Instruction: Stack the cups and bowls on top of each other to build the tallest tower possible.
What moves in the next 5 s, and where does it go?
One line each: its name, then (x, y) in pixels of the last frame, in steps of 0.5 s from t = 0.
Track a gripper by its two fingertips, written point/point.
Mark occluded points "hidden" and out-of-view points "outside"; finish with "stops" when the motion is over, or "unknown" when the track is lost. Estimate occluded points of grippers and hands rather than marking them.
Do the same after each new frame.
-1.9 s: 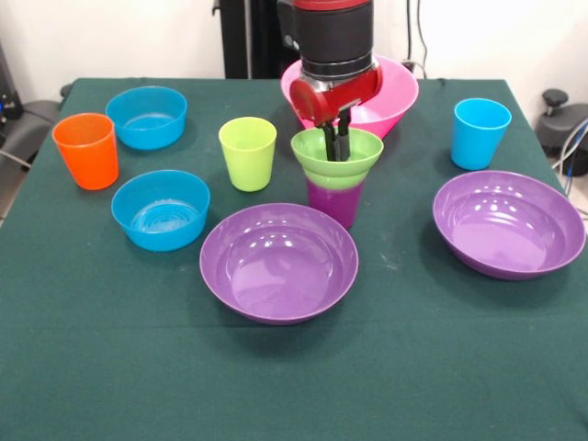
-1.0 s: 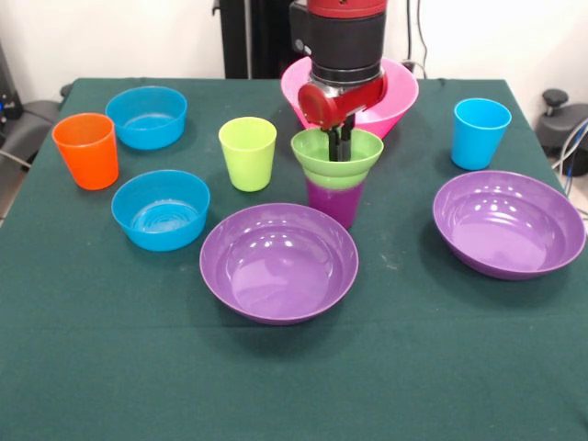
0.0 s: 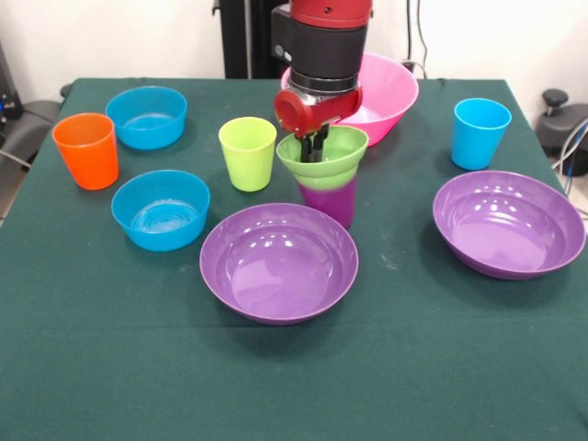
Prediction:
small green bowl: (322, 157) (327, 164) (320, 166) (311, 166) (307, 162) (325, 158) (331, 156) (332, 156) (341, 154) (344, 147) (339, 146)
gripper: (314, 172)/(314, 172) (318, 179)/(318, 179) (313, 181)/(313, 181) (303, 182)/(303, 182) (302, 179)/(302, 179) (317, 176)/(317, 176) (339, 178)/(339, 178) (352, 177)/(352, 177) (359, 170)/(359, 170) (356, 164)/(356, 164) (352, 165)/(352, 165)

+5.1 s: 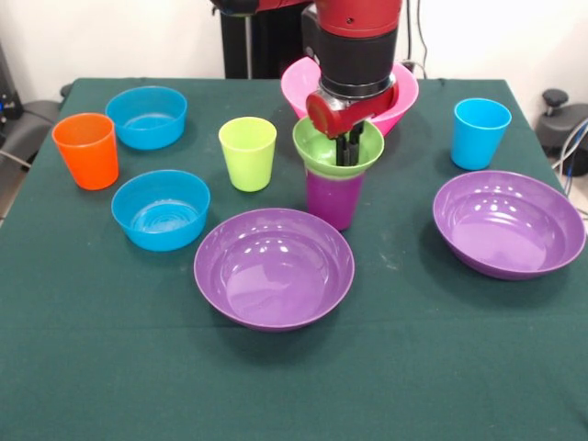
gripper: (351, 165)/(351, 165) (342, 163)/(342, 163) (325, 133)/(325, 133) (340, 60)/(340, 60) (312, 22)/(312, 22) (265, 63)/(265, 63) (293, 97)/(293, 97) (312, 96)/(312, 96) (311, 96)/(311, 96) (319, 102)/(319, 102) (323, 102)/(323, 102)

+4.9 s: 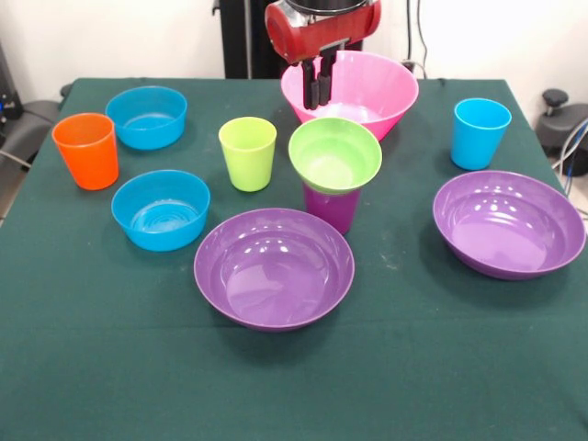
gripper: (322, 102)/(322, 102) (325, 102)/(325, 102) (328, 102)/(328, 102) (329, 101)/(329, 101) (311, 102)/(311, 102) (278, 129)/(278, 129) (262, 151)/(262, 151) (252, 150)/(252, 150) (238, 140)/(238, 140) stops

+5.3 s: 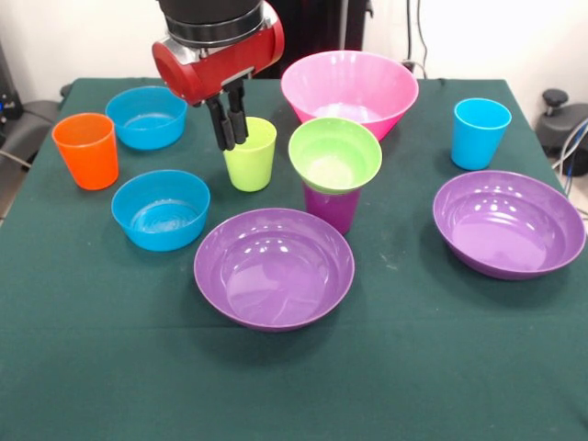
gripper: (239, 140)/(239, 140) (240, 140)/(240, 140) (244, 148)/(244, 148) (247, 165)/(247, 165) (242, 168)/(242, 168) (241, 169)/(241, 169) (241, 169)/(241, 169) (231, 172)/(231, 172) (179, 191)/(179, 191) (147, 207)/(147, 207) (146, 207)/(146, 207)

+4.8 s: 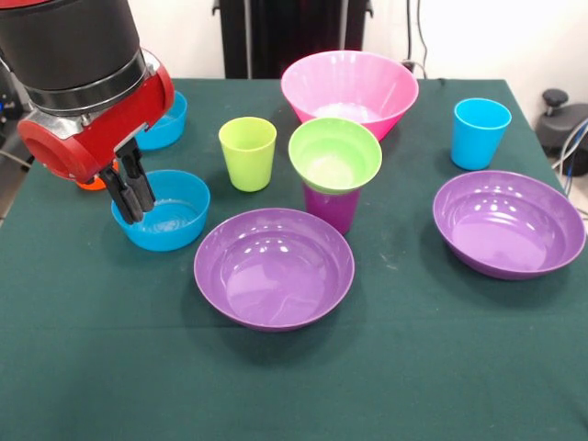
gripper: (147, 207)/(147, 207) (147, 207)/(147, 207) (156, 195)/(156, 195) (184, 158)/(184, 158) (217, 108)/(217, 108) (287, 103)/(287, 103) (349, 143)/(349, 143) (400, 168)/(400, 168) (412, 195)/(412, 195) (425, 208)/(425, 208) (445, 213)/(433, 218)

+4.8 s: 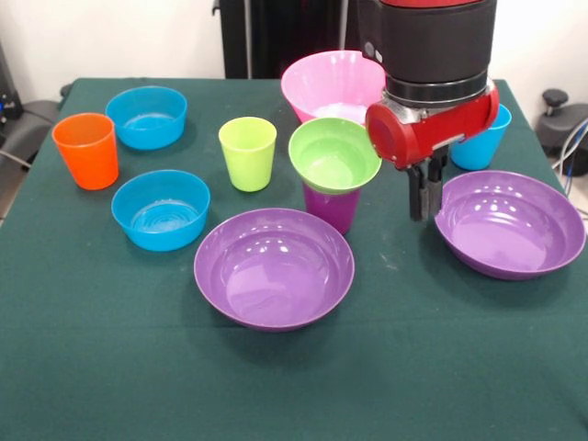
gripper: (432, 212)/(432, 212) (462, 209)/(428, 225) (458, 212)/(423, 228) (456, 234)/(424, 249) (459, 253)/(430, 269) (462, 257)/(433, 273) (462, 257)/(433, 273) (462, 253)/(432, 269) (481, 251)/(450, 267) (484, 243)/(453, 260) (476, 239)/(447, 255)

